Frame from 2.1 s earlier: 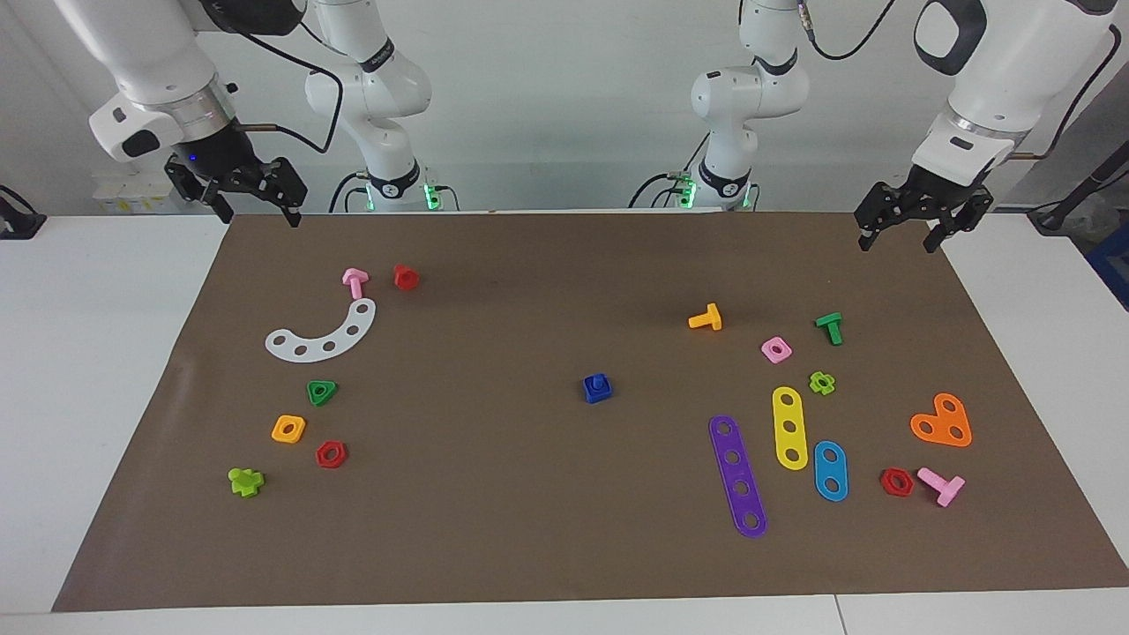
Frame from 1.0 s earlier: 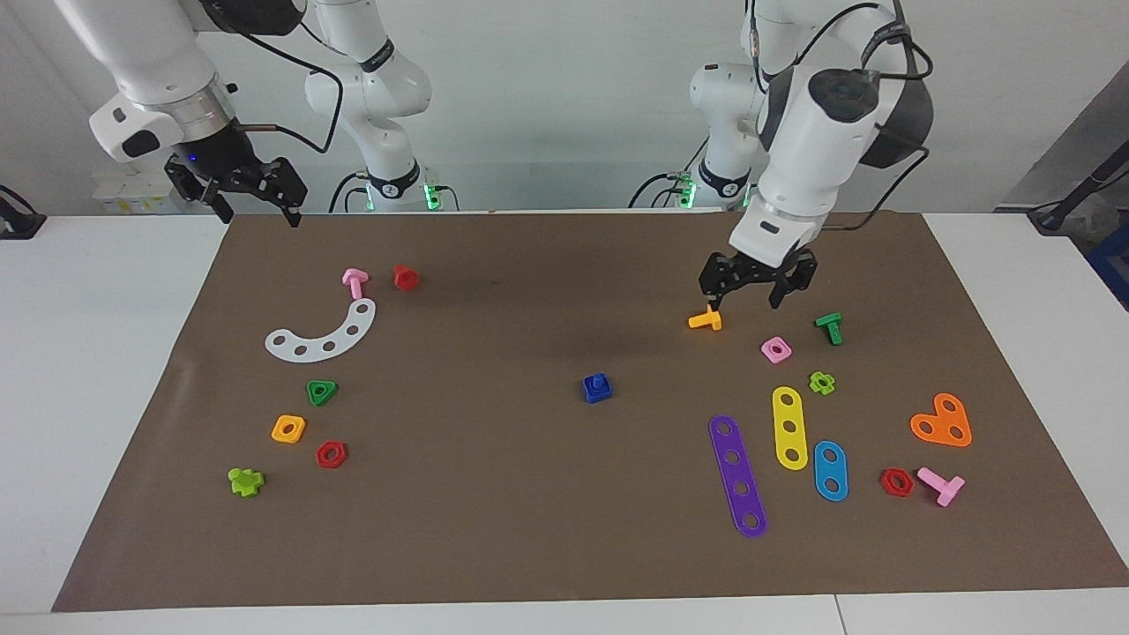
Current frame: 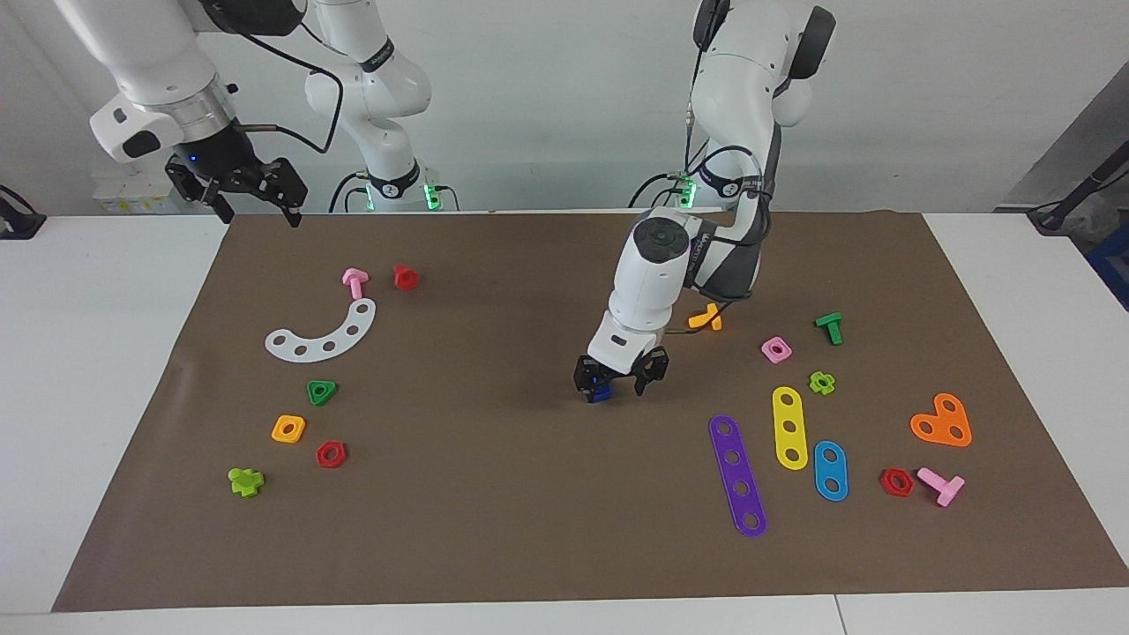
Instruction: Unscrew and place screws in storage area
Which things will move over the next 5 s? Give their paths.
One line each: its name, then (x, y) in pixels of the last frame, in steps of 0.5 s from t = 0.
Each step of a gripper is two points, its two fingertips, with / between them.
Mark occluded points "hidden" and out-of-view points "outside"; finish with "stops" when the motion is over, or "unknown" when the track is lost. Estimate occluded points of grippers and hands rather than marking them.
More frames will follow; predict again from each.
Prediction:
blue square nut: (596, 385) (596, 385) (596, 385) (596, 385) (600, 383) (645, 379) (707, 376) (724, 380) stops
robot's left gripper: (591, 397)/(636, 391) (587, 400)/(624, 395) (582, 398)/(614, 394) (588, 397)/(611, 394) (592, 390)/(616, 386) (640, 389)/(665, 383) (719, 384)/(744, 383) (714, 383)/(745, 383) (749, 360)/(799, 362) (830, 309)/(883, 311) (868, 245)/(926, 243)
robot's right gripper: (231, 218)/(294, 222) (232, 219)/(294, 223) (231, 219)/(294, 223) (232, 220)/(294, 223) (231, 219)/(294, 223) (231, 219)/(293, 223) (251, 224)/(314, 225) (346, 257)/(407, 257) (500, 344)/(554, 347) (580, 383)/(630, 385) (589, 387)/(619, 388)

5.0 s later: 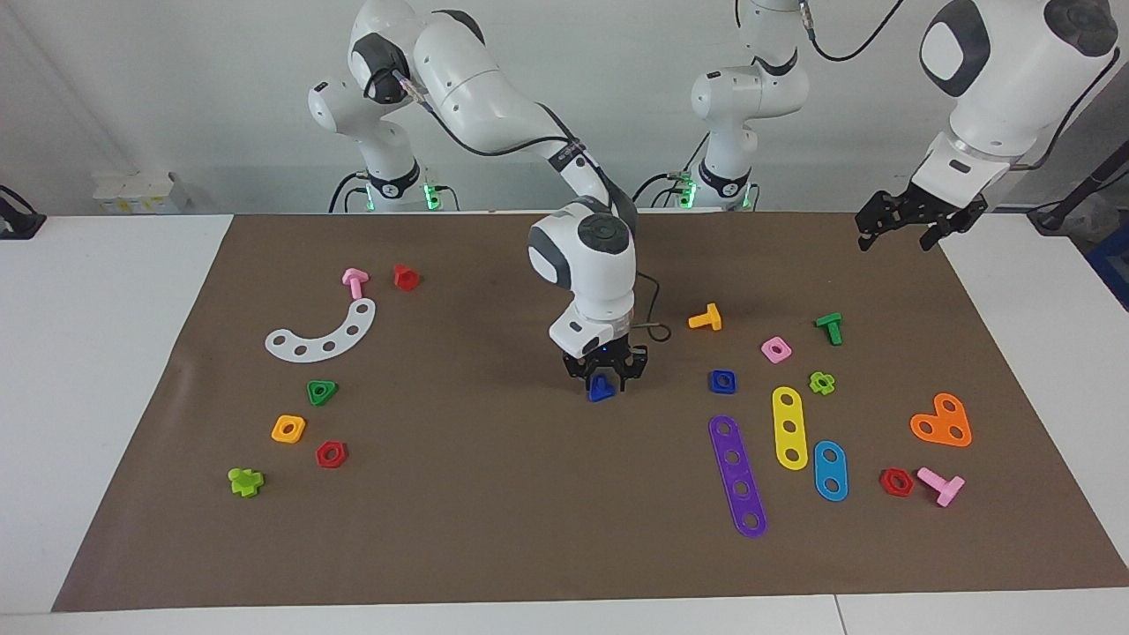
blue triangle-head screw: (600, 388) (600, 388) (601, 388) (567, 393) (479, 403) (376, 396) (357, 399) (360, 390) stops
robot's left gripper: (866, 246)/(924, 245) (870, 240)/(928, 237) (866, 241)/(925, 239) (869, 245)/(928, 242) (875, 235)/(937, 232) (890, 228)/(954, 225) (876, 239)/(938, 237) (866, 236)/(927, 235) (858, 235)/(920, 234) stops
robot's right gripper: (589, 387)/(620, 388) (593, 387)/(614, 388) (593, 389)/(610, 389) (590, 395)/(600, 395) (444, 399)/(456, 399) (345, 401)/(356, 399) (347, 397)/(358, 396) (339, 391)/(367, 387) (279, 358)/(337, 355) (202, 249)/(270, 254) (209, 237)/(275, 242)

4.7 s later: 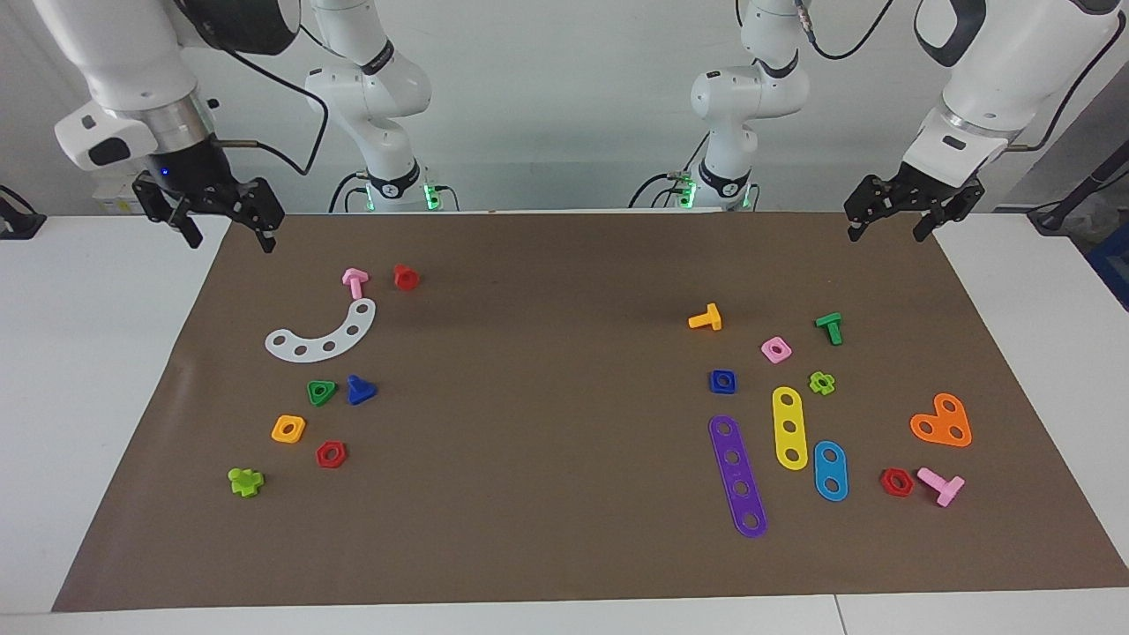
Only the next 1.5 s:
robot's right gripper: (194, 230)/(263, 235) (219, 240)/(283, 244) stops

